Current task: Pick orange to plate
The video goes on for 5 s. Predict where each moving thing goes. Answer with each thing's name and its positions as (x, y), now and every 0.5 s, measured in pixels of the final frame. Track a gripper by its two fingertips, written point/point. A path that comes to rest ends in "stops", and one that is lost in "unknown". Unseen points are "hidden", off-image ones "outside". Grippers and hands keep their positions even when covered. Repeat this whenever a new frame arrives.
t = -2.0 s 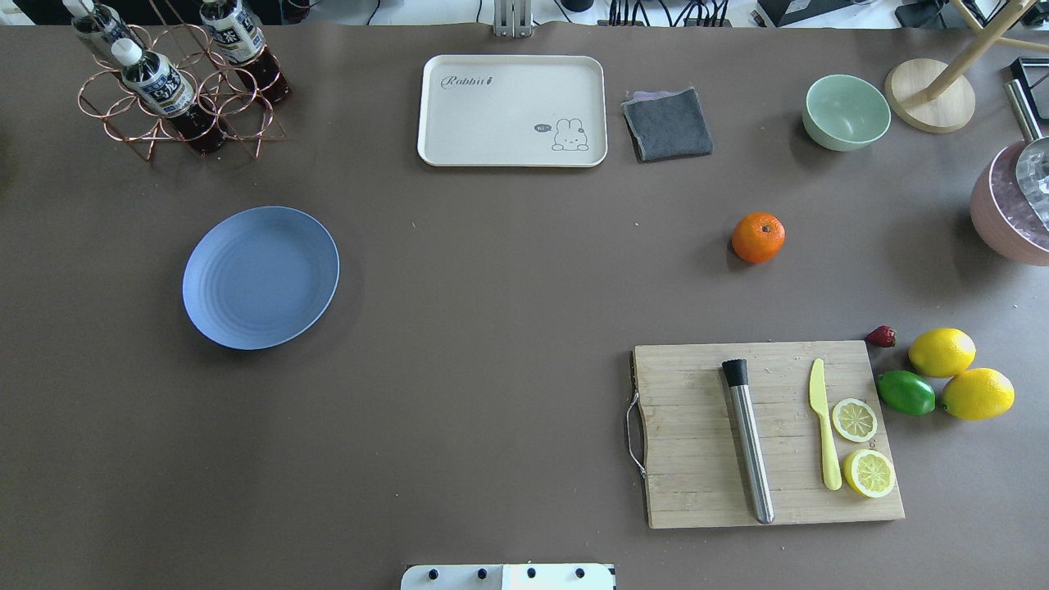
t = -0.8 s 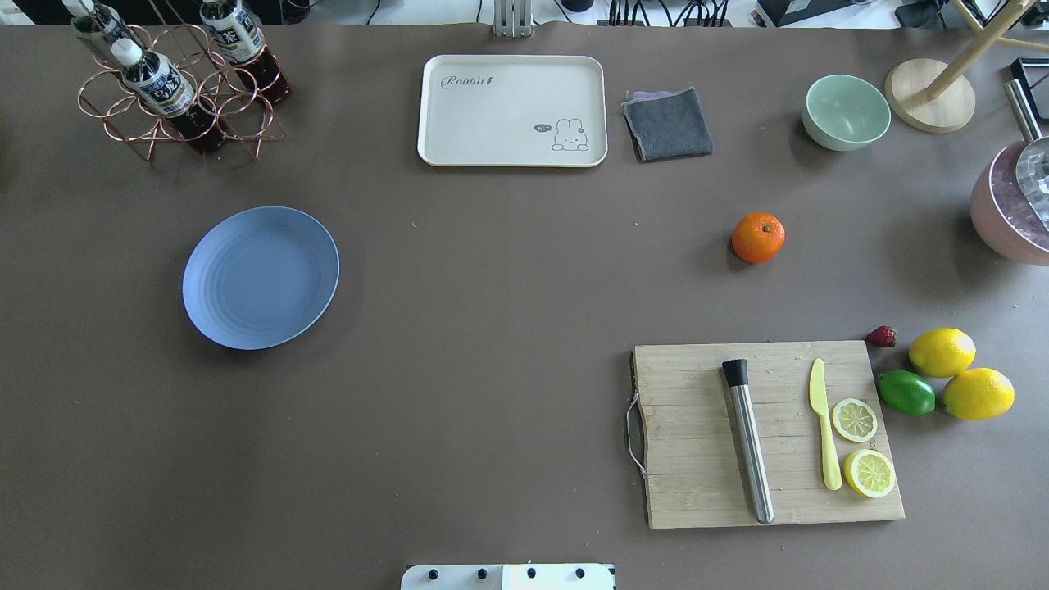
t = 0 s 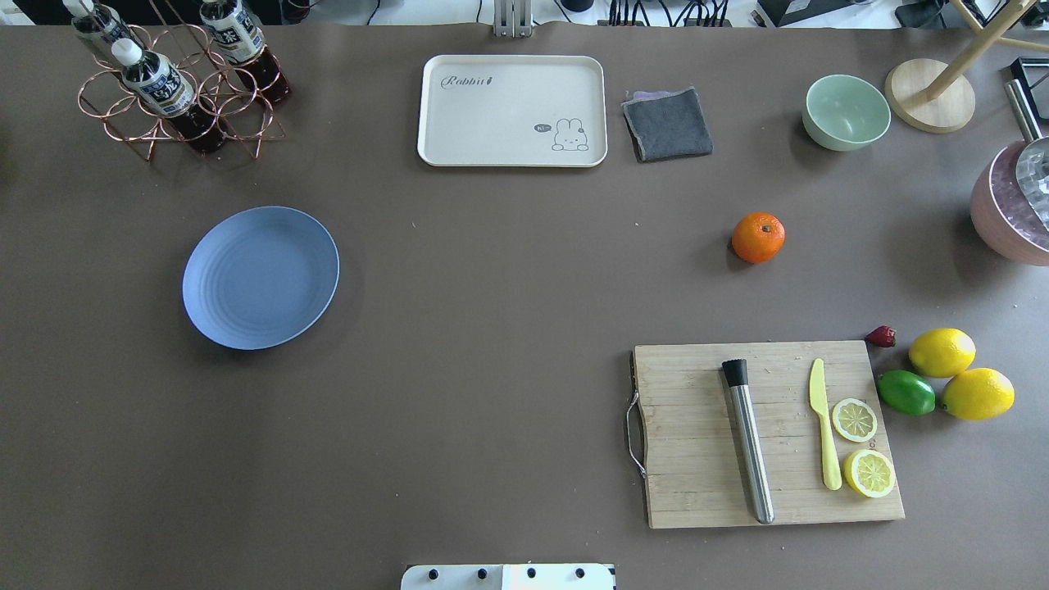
robot's left gripper: outside outside outside outside outside outside outside/(25, 253) (109, 283)/(161, 275) (165, 284)/(214, 279) (181, 287)/(219, 284) (207, 288)/(210, 288)

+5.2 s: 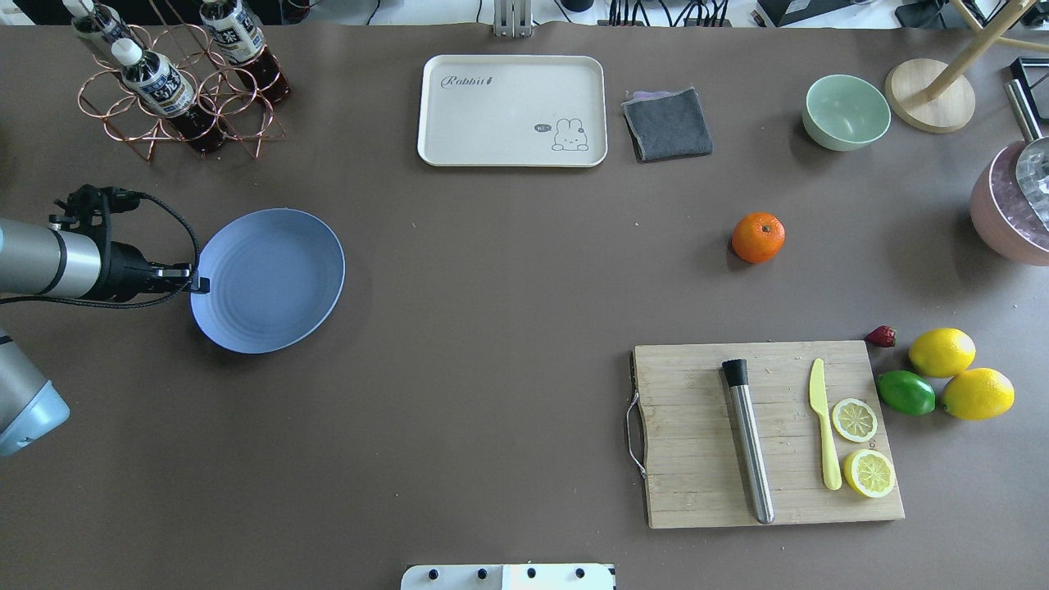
blue plate: (267, 280) (283, 260) (388, 244) (491, 294) (513, 328) (516, 337) (510, 329) stops
orange: (757, 238) (757, 238) (757, 238) (757, 238) (757, 238) (757, 238) (757, 238) (757, 238) (756, 230) (754, 220) (690, 226)
robot's left gripper: (204, 287)/(207, 287) (207, 264)/(210, 263) (319, 254)/(322, 253) (416, 302)/(419, 301) (450, 358)/(453, 357) (444, 351)/(447, 350) (434, 335)/(438, 334) (405, 335)/(453, 322) (400, 334)/(454, 319) (399, 326)/(454, 311) (329, 255)/(386, 252)
robot's right gripper: outside outside (974, 167)/(1044, 179) (863, 201)/(929, 208) (806, 227)/(869, 233) (785, 240)/(846, 244) (767, 238)/(827, 241) (733, 221)/(792, 224) (721, 230)/(776, 233) (723, 212)/(767, 218) (651, 196)/(698, 207)

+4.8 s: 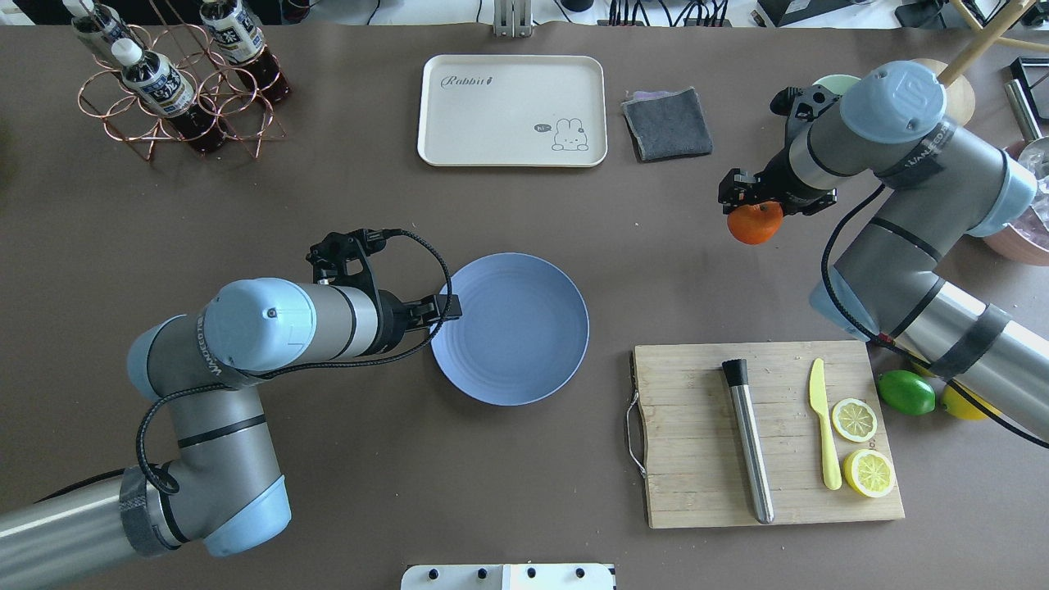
orange: (754, 220) (622, 241) (555, 302) (529, 323) (511, 336) stops
robot's left gripper: (376, 293)/(432, 281) (254, 211)/(312, 214) (125, 193)/(187, 207) (63, 212)/(129, 223) (54, 217)/(120, 227) (44, 224)/(111, 234) outside/(28, 244) outside outside outside outside
robot's right gripper: (695, 190)/(742, 198) (594, 225)/(641, 238) (514, 300)/(562, 310) (484, 326)/(530, 332) (480, 322)/(536, 327) (472, 286)/(534, 294) (539, 238)/(610, 247) (802, 180)/(877, 170) outside outside outside

